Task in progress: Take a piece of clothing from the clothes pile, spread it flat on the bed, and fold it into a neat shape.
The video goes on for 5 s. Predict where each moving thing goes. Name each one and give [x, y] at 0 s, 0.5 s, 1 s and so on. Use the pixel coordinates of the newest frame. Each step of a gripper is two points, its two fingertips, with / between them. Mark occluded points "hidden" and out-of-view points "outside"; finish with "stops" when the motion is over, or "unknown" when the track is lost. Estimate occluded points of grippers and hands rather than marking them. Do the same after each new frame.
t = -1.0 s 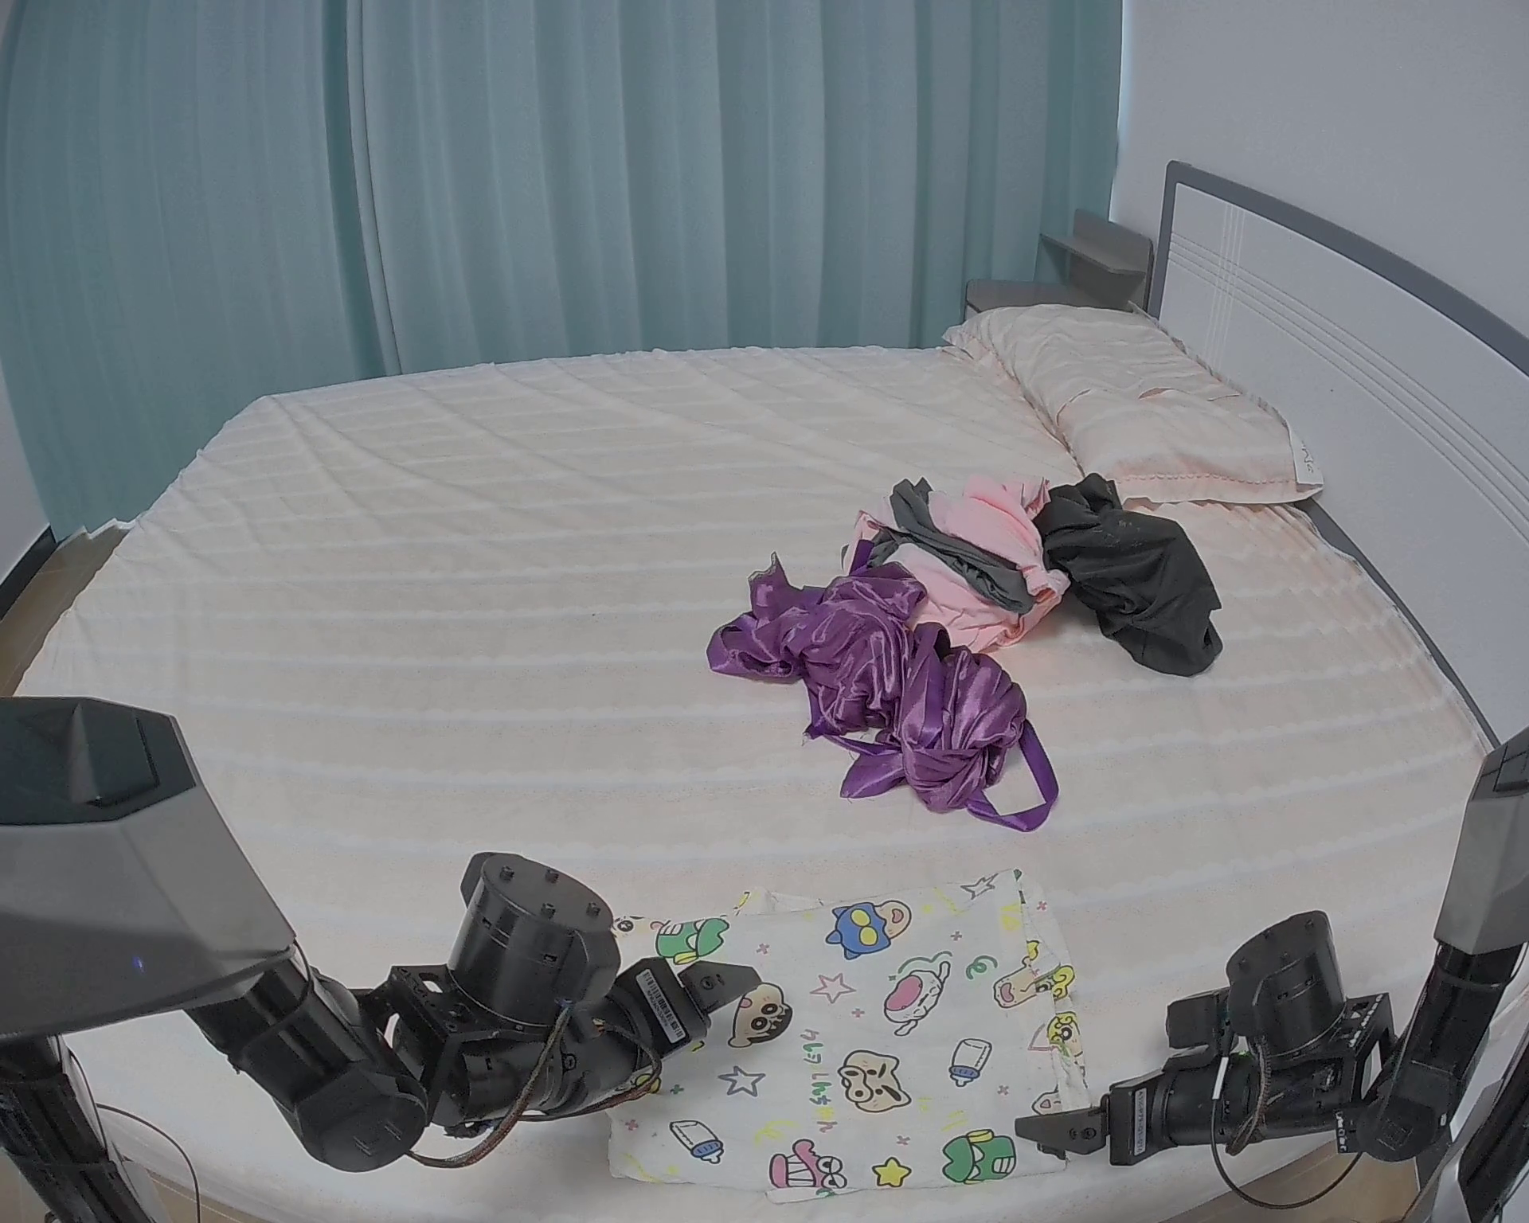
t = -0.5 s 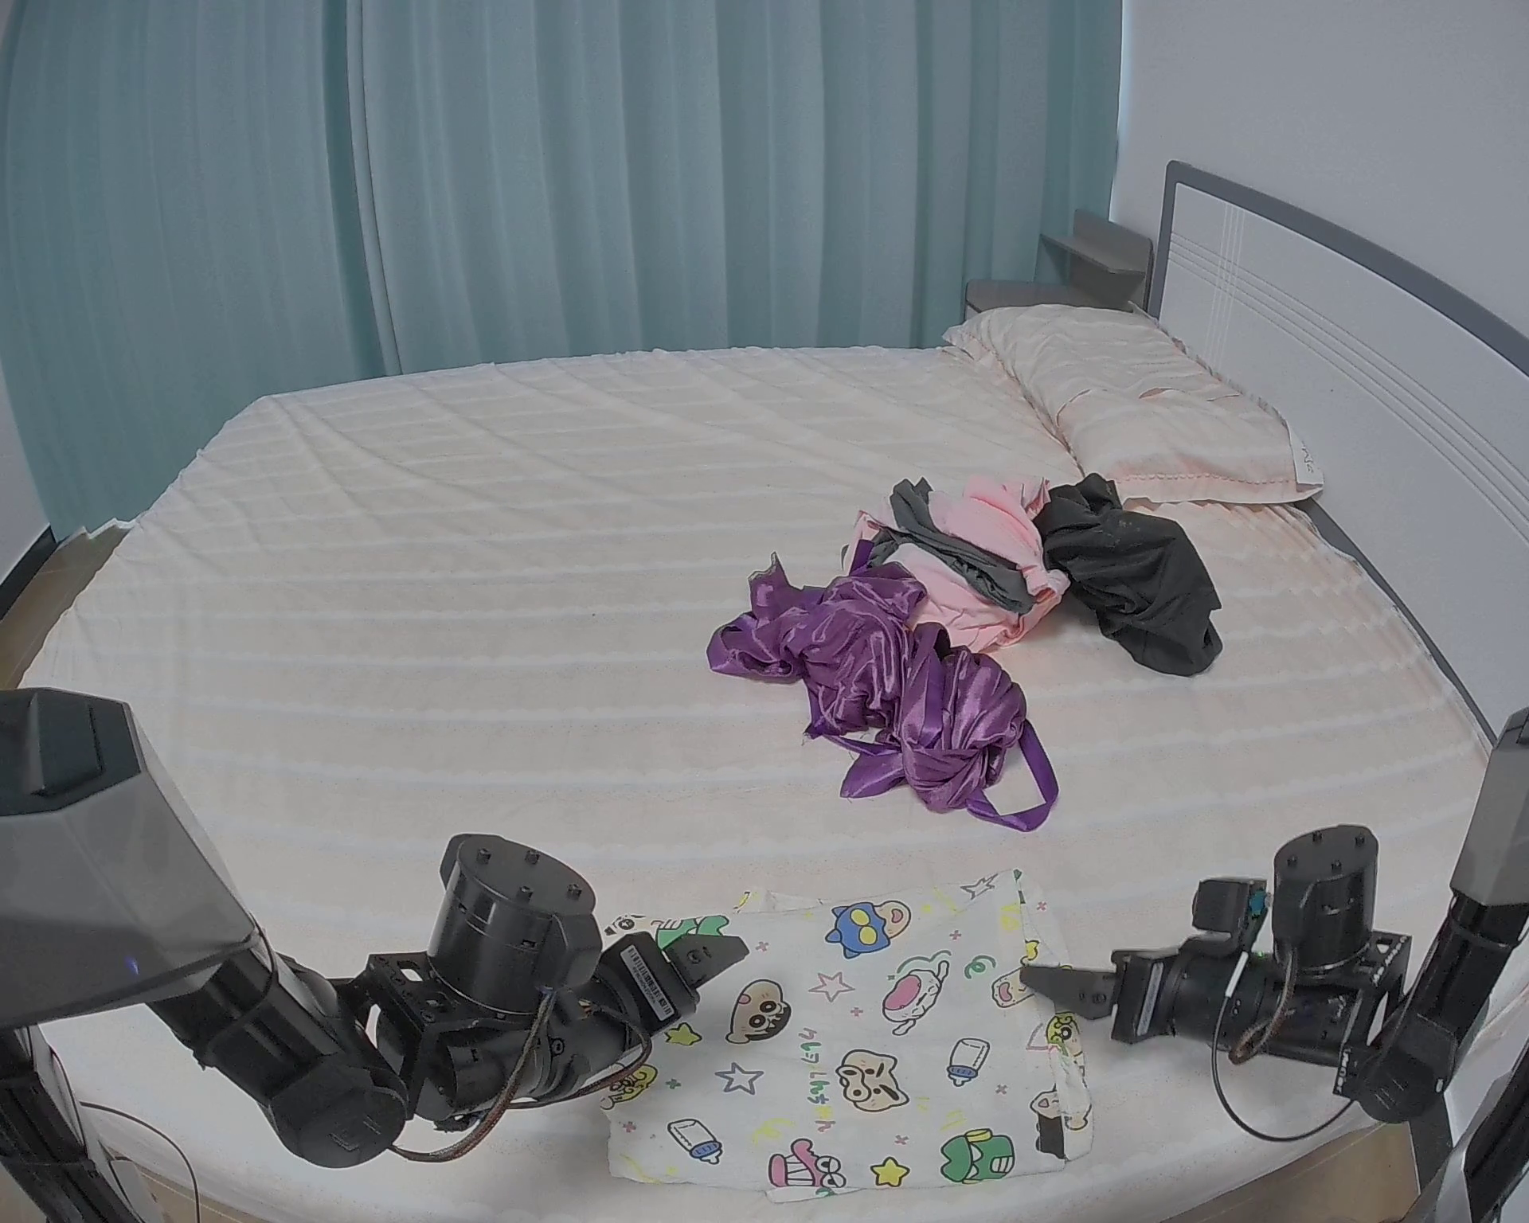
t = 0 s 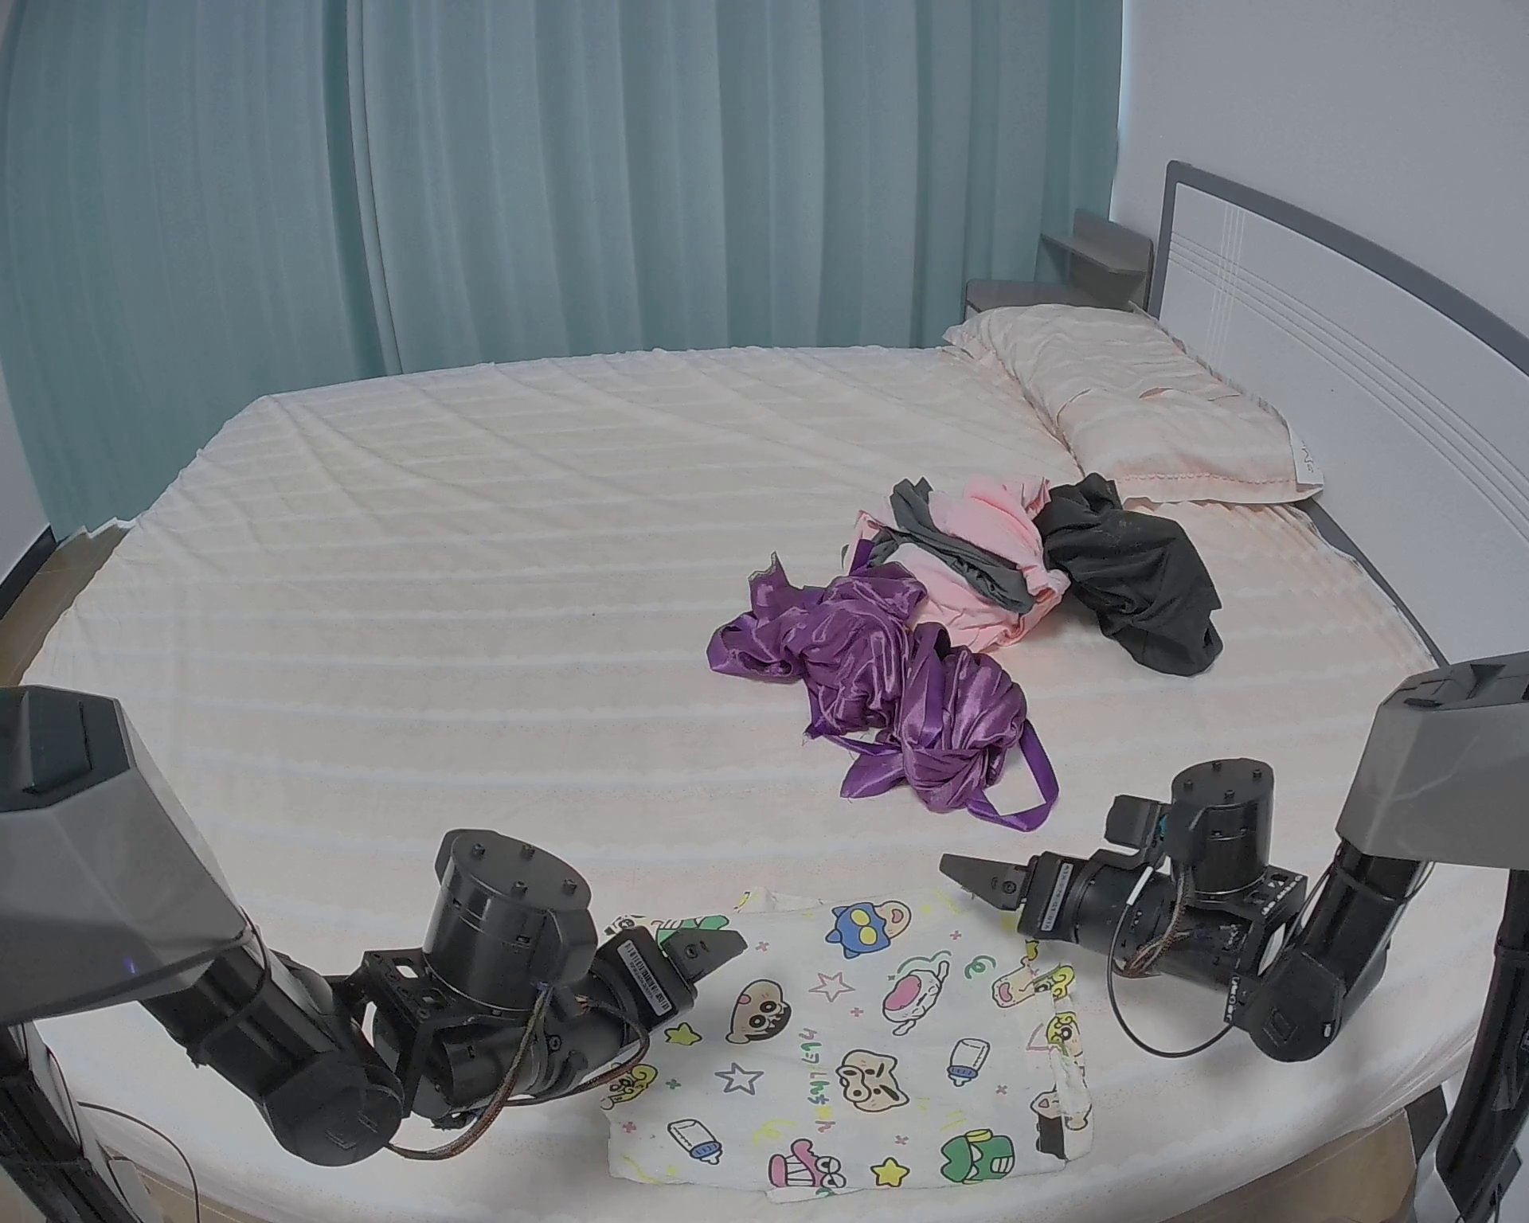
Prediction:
robot's left gripper: [632, 1015]/[735, 944] [633, 1019]/[737, 949] [635, 1022]/[739, 952] [635, 1024]/[740, 955] [631, 1020]/[735, 950] [627, 1016]/[730, 946] [521, 894]/[627, 827] [243, 782]/[355, 719] [57, 801]/[157, 744] outside/[30, 875] outside
robot's right gripper: [950, 858]/[1035, 872] [968, 895]/[994, 899] [1003, 882]/[1007, 883] [981, 856]/[1058, 876] [937, 865]/[1020, 888] [972, 884]/[1053, 913] [1070, 816]/[1153, 846] [1243, 759]/[1329, 774] [1372, 861]/[1443, 859] [1466, 967]/outside [1488, 983]/outside

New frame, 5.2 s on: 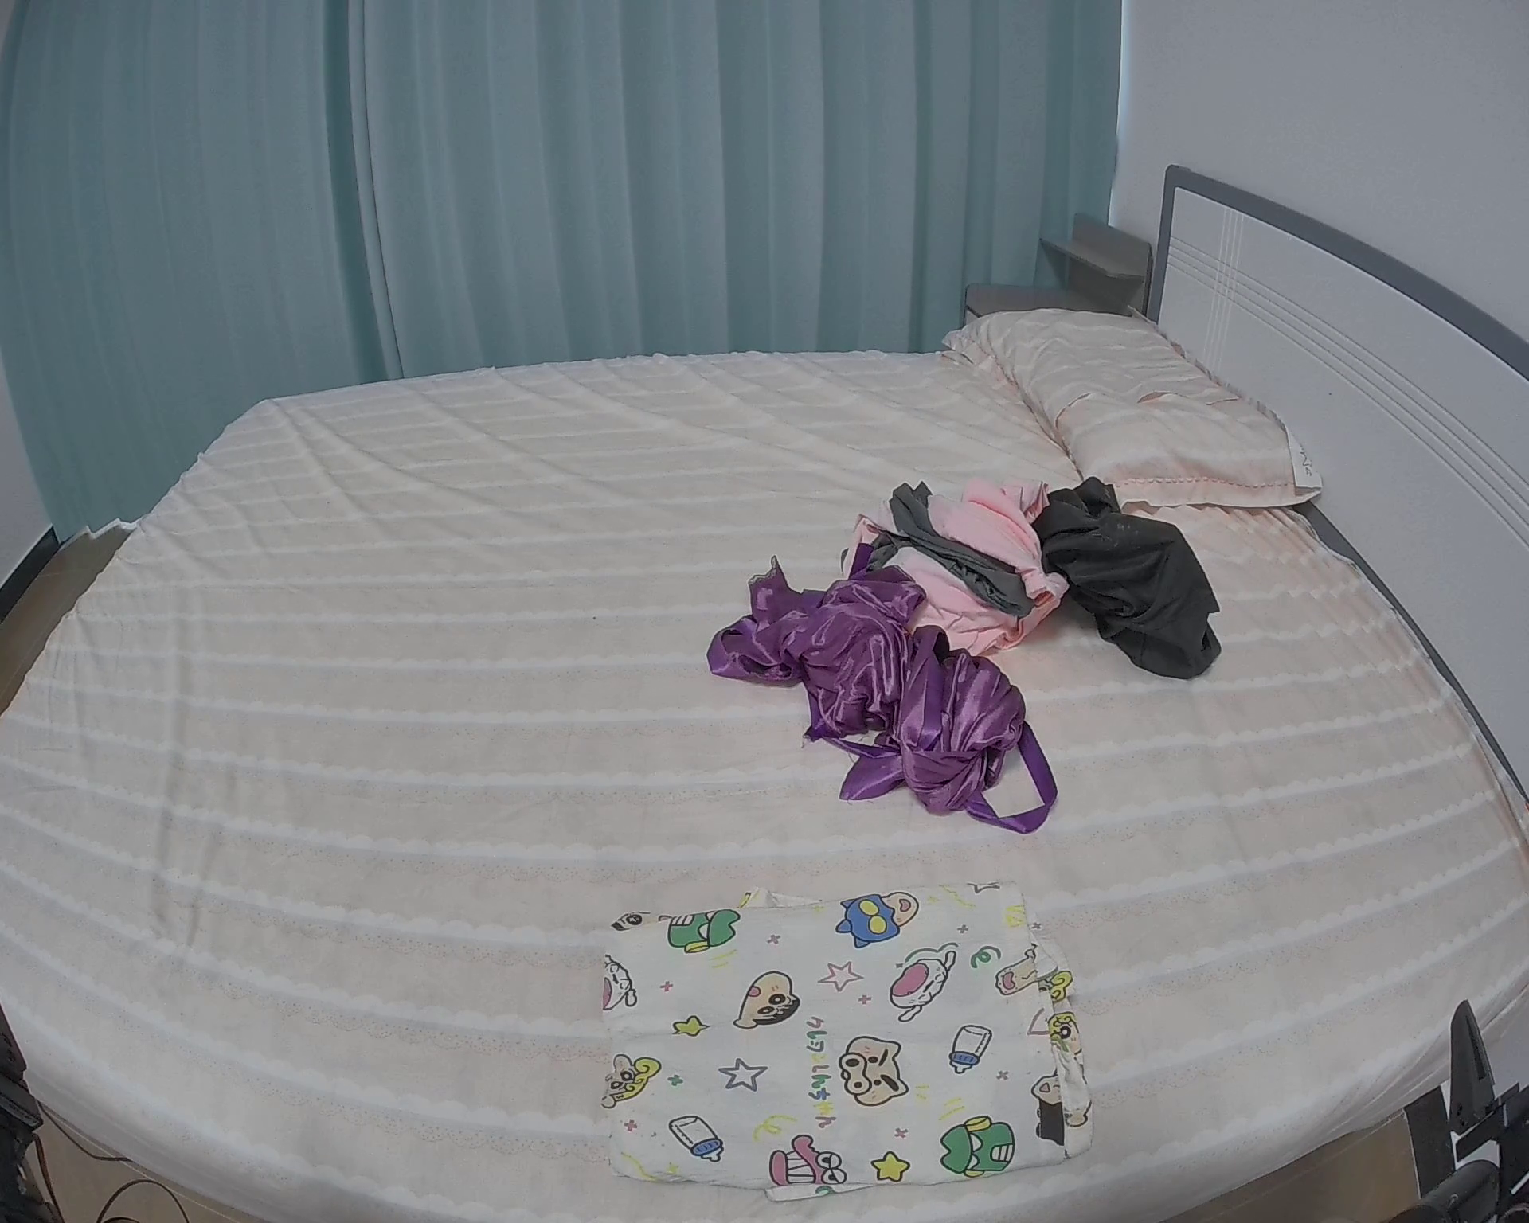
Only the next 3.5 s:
robot's left gripper: outside outside/[66, 998] [51, 999]/[161, 1059] [33, 998]/[138, 1040] [56, 1000]/[167, 1063] [33, 1000]/[131, 1034] outside/[80, 1008] [61, 1015]/[164, 1062]
robot's right gripper: [1466, 1000]/outside [1438, 1029]/[1519, 974] stops

